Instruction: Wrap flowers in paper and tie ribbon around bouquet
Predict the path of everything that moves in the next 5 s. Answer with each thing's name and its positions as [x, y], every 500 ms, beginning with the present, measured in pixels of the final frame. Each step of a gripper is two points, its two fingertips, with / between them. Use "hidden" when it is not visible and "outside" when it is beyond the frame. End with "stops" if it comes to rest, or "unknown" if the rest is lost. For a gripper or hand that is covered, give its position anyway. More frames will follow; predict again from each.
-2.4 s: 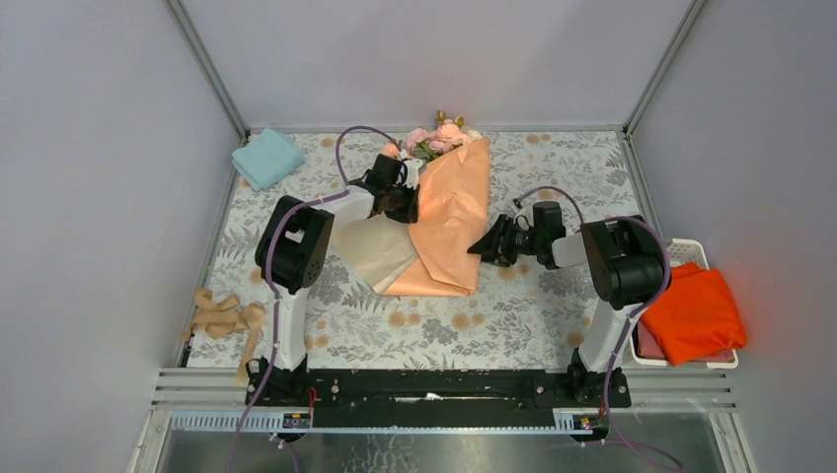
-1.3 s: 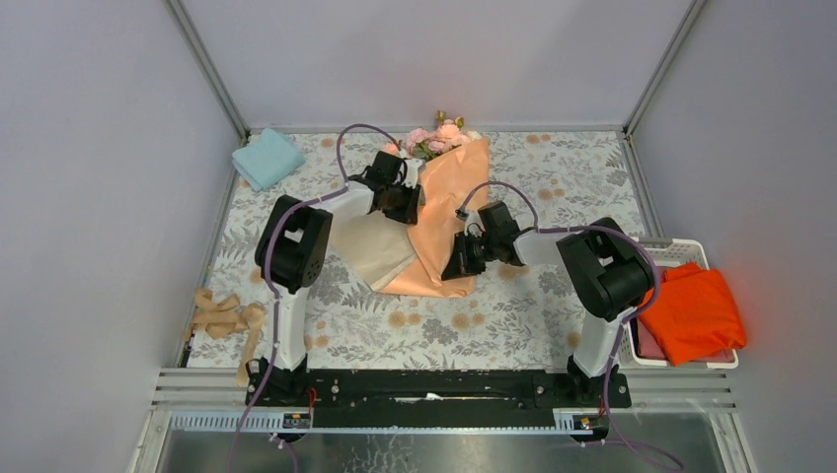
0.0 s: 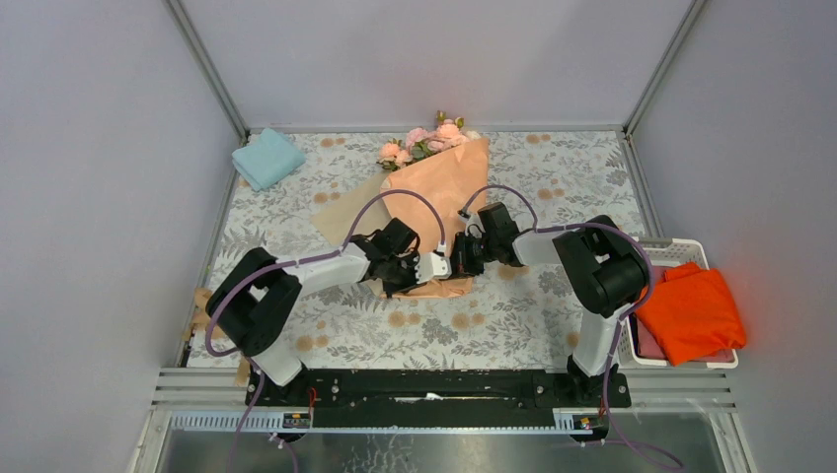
peach wrapping paper: [416, 220] [416, 220] [416, 220] [416, 220] [416, 220] [422, 217] [426, 216] [418, 219] [423, 216] [430, 213] [436, 209]
robot's left gripper: [407, 294]/[407, 294] [388, 303]/[388, 303] [336, 259]/[351, 267] [355, 296]/[374, 284] [377, 290]/[384, 284] [380, 279]/[380, 279] [393, 255]/[393, 255] [377, 285]/[388, 276] [380, 277]/[391, 262] [384, 256]/[384, 256] [418, 232]/[418, 232]

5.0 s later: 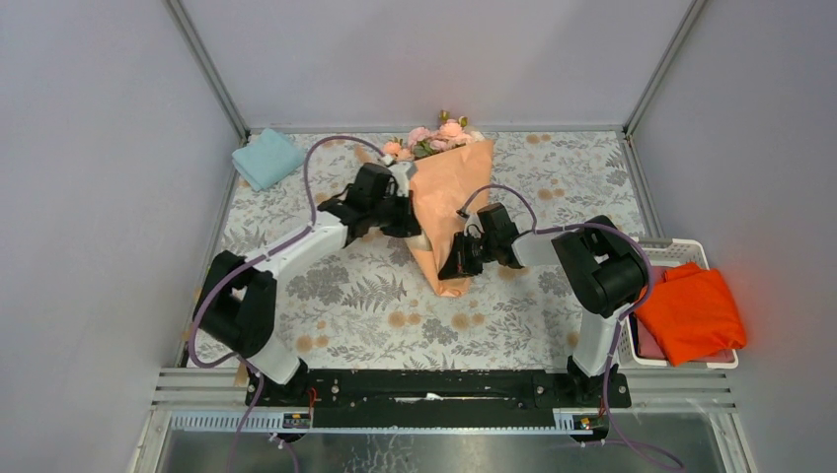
robot's left gripper: [422, 231]/[422, 231] [452, 229]/[452, 229] [452, 239]/[452, 239] [452, 239]/[452, 239] [469, 229]/[469, 229] [466, 243]/[466, 243] [466, 244]/[466, 244] [468, 241]/[482, 253] [482, 252]/[487, 265] [469, 276]/[471, 281] [474, 286]/[474, 290]
robot's right gripper: [440, 279]/[440, 279] [443, 280]/[443, 280] [461, 272]/[464, 273] [481, 241]/[487, 243] [464, 243]/[464, 243] [475, 236]/[479, 239] [472, 204]/[482, 213] [472, 207]/[472, 207] [474, 205]/[474, 205] [474, 206]/[474, 206] [480, 211]/[481, 211]

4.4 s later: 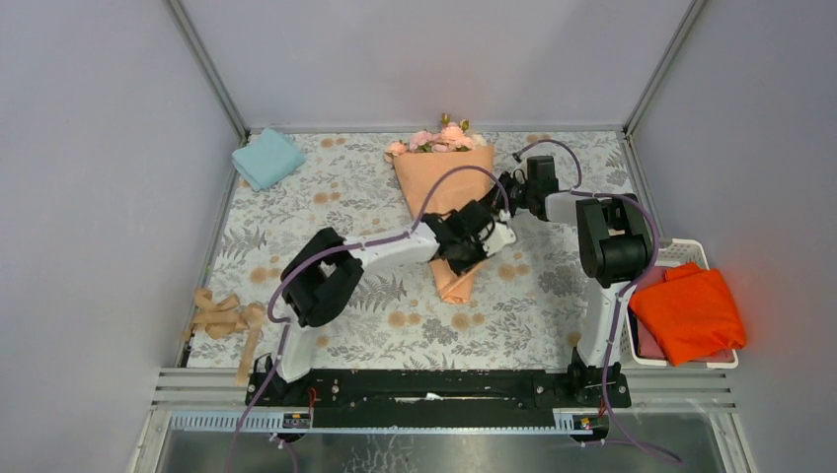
robot's left gripper: [466, 265]/[468, 270] [474, 288]/[475, 292] [487, 315]/[485, 325] [451, 264]/[454, 272] [454, 268]/[457, 279] [448, 271]/[452, 288] [468, 288]/[468, 293] [458, 277]/[459, 285] [458, 277]/[459, 285] [457, 279]/[459, 288] [430, 227]/[435, 231]
robot's right gripper: [474, 206]/[474, 206] [477, 210]/[479, 212] [482, 212]/[482, 212] [481, 215]/[481, 215] [493, 198]/[496, 198] [468, 263]/[468, 263] [470, 273]/[470, 273] [471, 263]/[478, 266] [468, 225]/[484, 231] [467, 239]/[467, 239] [466, 241]/[466, 241]

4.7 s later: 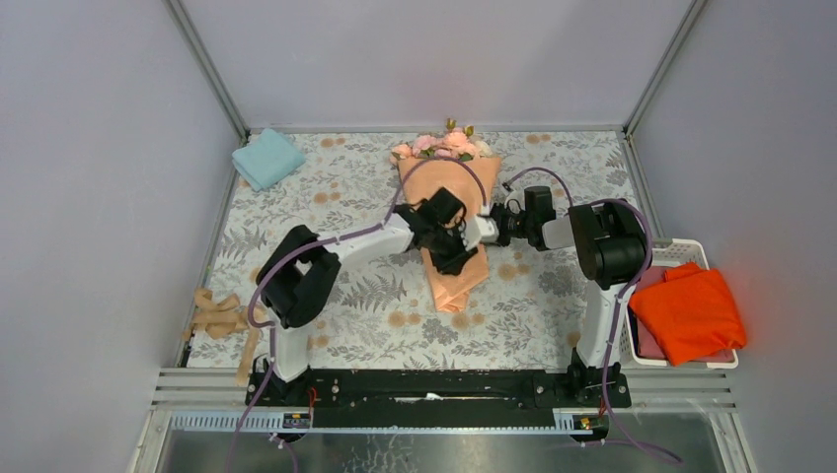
peach wrapping paper: [451, 223] [452, 226] [451, 229] [451, 229] [451, 229] [451, 229] [451, 227] [451, 215] [453, 210] [454, 209] [450, 201]
tan ribbon: [228, 321] [228, 321] [228, 321] [228, 321] [228, 321] [228, 321] [251, 320] [396, 308] [346, 141] [303, 131] [344, 197]
robot's left gripper: [456, 265]/[459, 274] [412, 223]/[417, 226] [396, 227]/[404, 231] [239, 252]/[271, 254] [245, 318]/[259, 317] [247, 304]/[261, 304] [271, 311]/[271, 311] [414, 288]/[414, 288] [374, 105]/[374, 105] [242, 42]/[242, 42] [432, 226]/[432, 226]
robot's right gripper: [466, 240]/[466, 240] [467, 242]/[467, 242] [469, 244]/[469, 244] [472, 245]/[472, 245] [472, 246]/[472, 246] [473, 246]/[473, 246] [473, 246]/[473, 246] [473, 234]/[473, 234] [474, 217]/[474, 217] stops

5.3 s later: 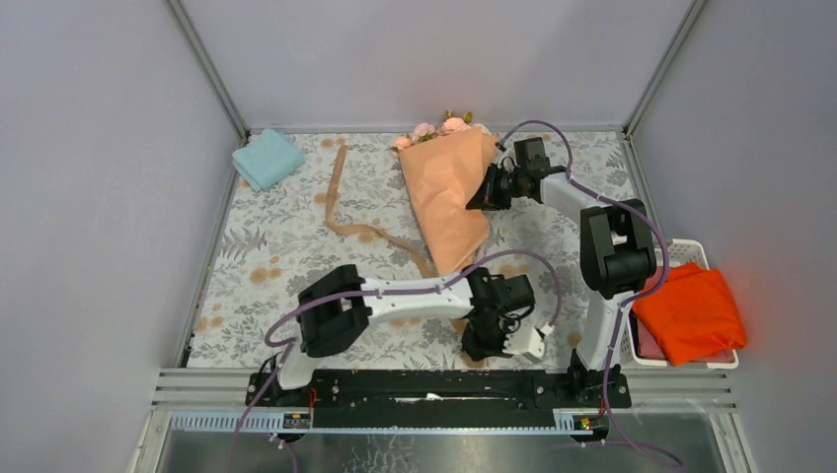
peach wrapping paper: [447, 193] [446, 188] [442, 189] [430, 216] [420, 245] [420, 251] [420, 257] stops
pink flower bunch: [441, 150] [439, 148] [438, 148] [431, 165] [425, 184] [425, 188] [425, 191] stops
tan ribbon: [386, 243] [394, 245] [406, 250] [412, 255] [417, 260] [428, 270] [439, 280] stops
robot's left gripper: [476, 359]/[476, 359] [516, 284]/[515, 309] [499, 301]/[486, 341] [347, 177]/[374, 194] [319, 205]/[350, 201] [347, 209]/[347, 209] [439, 221]/[439, 221] [437, 263]/[437, 263] stops
robot's right gripper: [467, 206]/[467, 206] [464, 196]/[464, 196] [459, 195]/[459, 195] [448, 226]/[448, 226] [435, 264]/[435, 264] [431, 269]/[431, 269] [433, 274]/[433, 274] [436, 274]/[445, 276] [468, 291]/[477, 265] [502, 334]/[495, 307] [513, 310]/[513, 310]

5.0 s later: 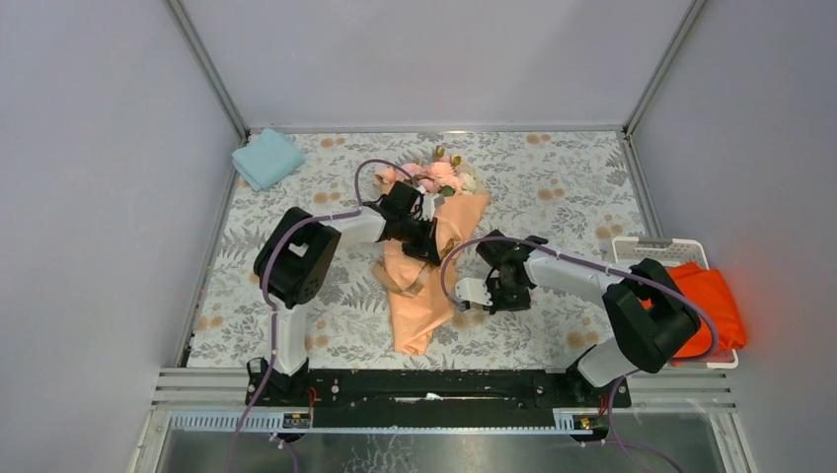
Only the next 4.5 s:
tan ribbon: [439, 280] [426, 273] [421, 263] [426, 253] [424, 258] [421, 261] stops
robot's left gripper: [439, 262]/[439, 262] [439, 260]/[439, 260] [429, 234]/[429, 234] [438, 228]/[438, 228] [448, 253]/[448, 253] [438, 237]/[438, 237] [436, 242]/[436, 242] [434, 244]/[434, 244] [426, 231]/[426, 258] [423, 258]/[420, 267]
robot's right gripper: [513, 310]/[513, 310] [431, 259]/[431, 259] [417, 269]/[417, 269] [424, 246]/[424, 246] [417, 229]/[417, 229] [424, 234]/[431, 233] [452, 215]/[464, 215] [448, 247]/[459, 245] [451, 251]/[451, 251] [448, 249]/[448, 249]

